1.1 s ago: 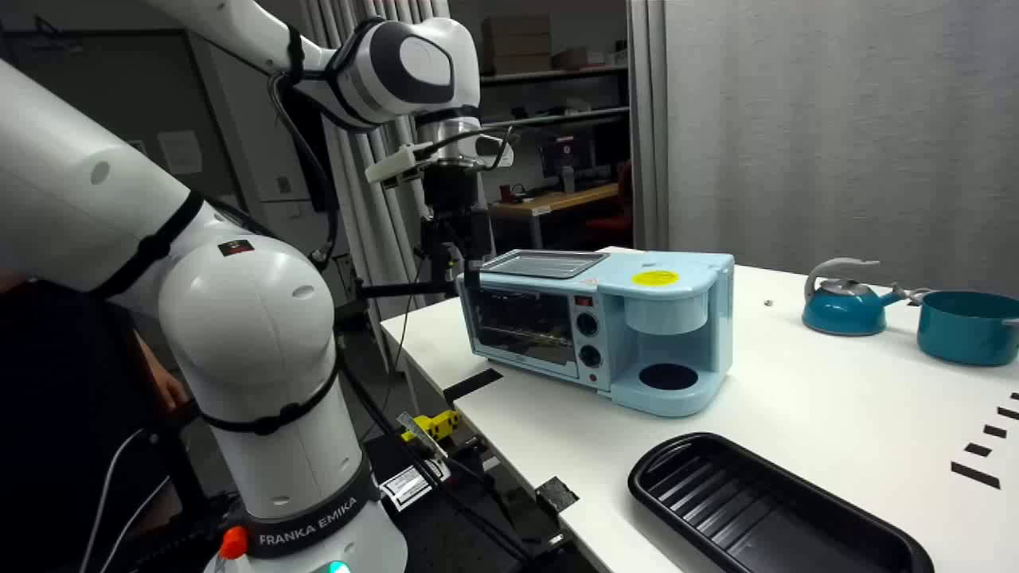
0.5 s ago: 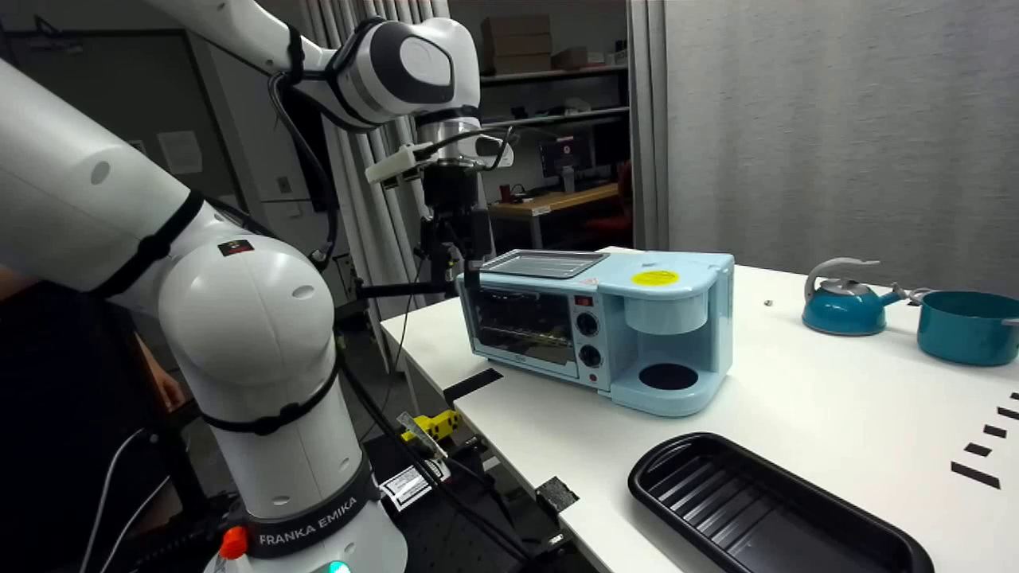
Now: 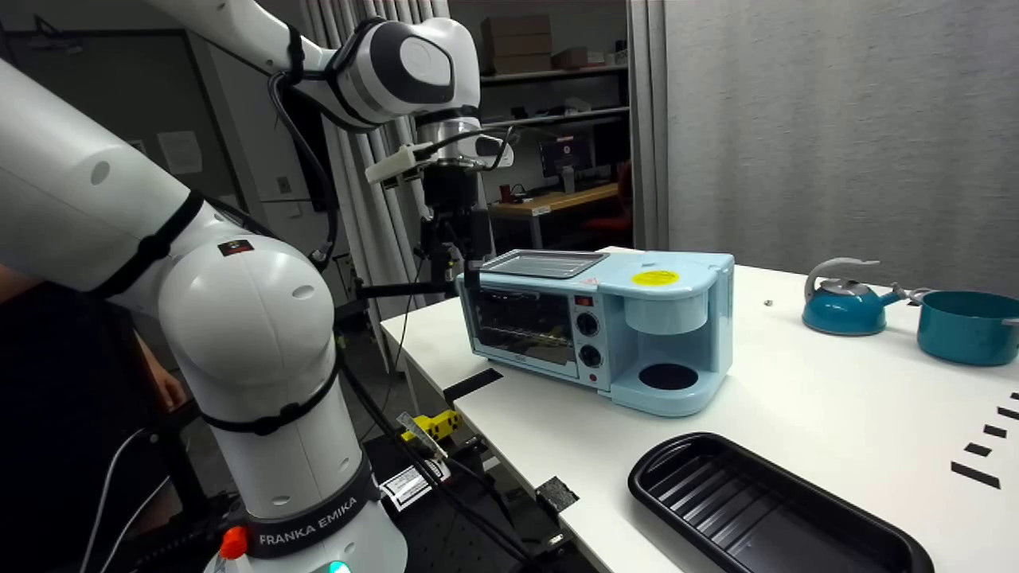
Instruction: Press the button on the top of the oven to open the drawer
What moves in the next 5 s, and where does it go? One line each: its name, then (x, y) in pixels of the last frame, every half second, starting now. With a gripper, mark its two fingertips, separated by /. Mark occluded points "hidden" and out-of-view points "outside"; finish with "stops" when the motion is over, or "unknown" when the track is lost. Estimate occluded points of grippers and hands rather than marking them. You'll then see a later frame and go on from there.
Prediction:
gripper: (472, 285)/(441, 283) (481, 285)/(450, 281) (529, 272)/(497, 270) (574, 249)/(537, 247) (604, 237)/(563, 238) (604, 239)/(564, 239) (630, 231)/(586, 236) (651, 227)/(606, 230) (664, 232)/(620, 233) (655, 244)/(632, 242) (640, 246)/(640, 246)

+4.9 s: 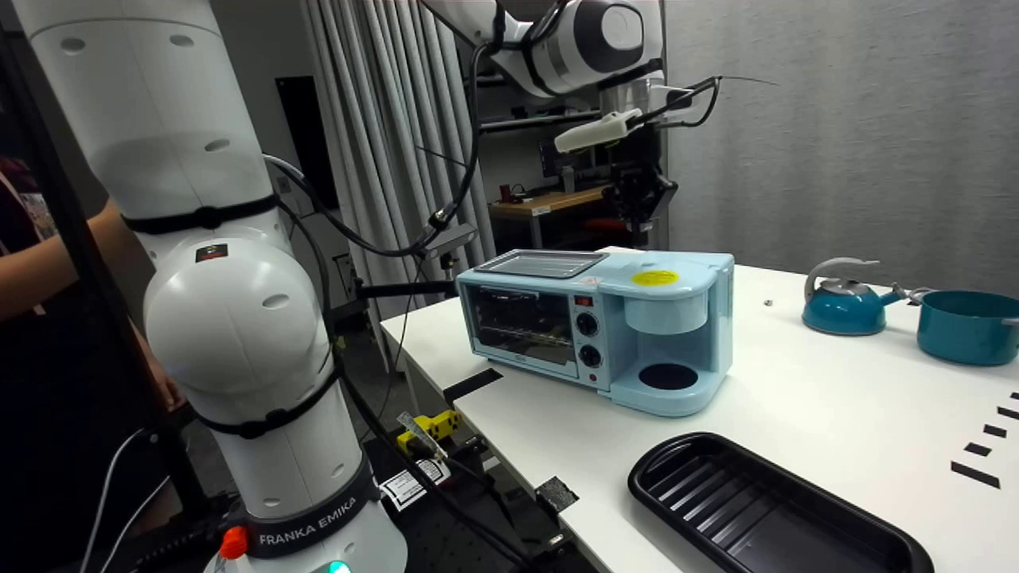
light blue round drawer: (666, 309) (666, 309) (666, 309) (680, 312) (694, 315) (704, 317) stops
gripper: (643, 245)/(640, 245) (638, 246)/(638, 246) (641, 250)/(641, 250) (639, 266)/(639, 266) (639, 265)/(639, 265) (639, 265)/(639, 265) (637, 255)/(637, 255) (634, 229)/(633, 229) (633, 214)/(632, 214) (635, 211)/(635, 211) (632, 209)/(626, 211)

